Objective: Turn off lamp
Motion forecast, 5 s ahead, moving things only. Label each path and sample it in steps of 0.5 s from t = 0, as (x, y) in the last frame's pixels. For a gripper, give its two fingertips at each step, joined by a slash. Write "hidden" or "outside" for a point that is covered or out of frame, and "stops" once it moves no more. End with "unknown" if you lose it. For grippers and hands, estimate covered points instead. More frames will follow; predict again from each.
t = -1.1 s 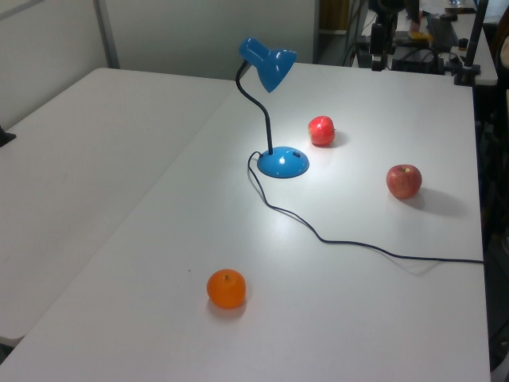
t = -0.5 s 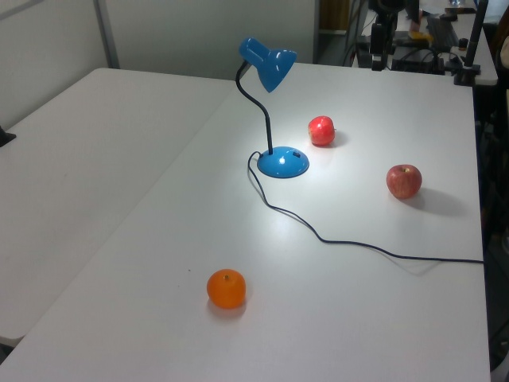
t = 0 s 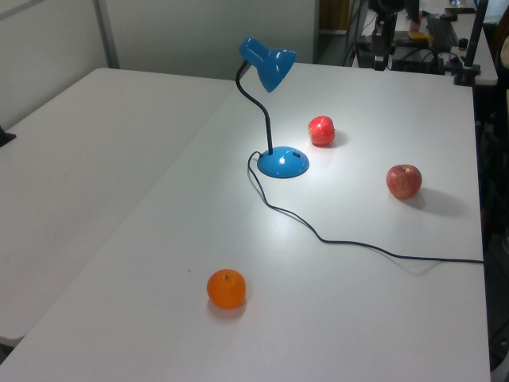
gripper: (382, 63)/(379, 69) (380, 67)/(380, 67) (363, 92)/(363, 92) (343, 122)/(343, 122) (322, 142)/(322, 142) (306, 149)/(306, 149) (302, 150)/(302, 150) (302, 153)/(302, 153) (302, 153)/(302, 153) (313, 162)/(313, 162) (332, 152)/(332, 153)

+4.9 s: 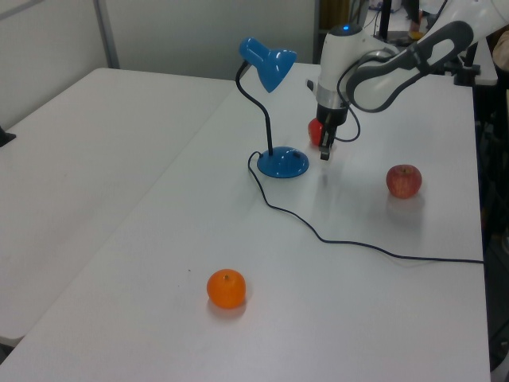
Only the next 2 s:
gripper: (325, 159)/(325, 159) (347, 124)/(347, 124) (364, 85)/(364, 85) (370, 70)/(368, 75) (377, 54)/(370, 72)

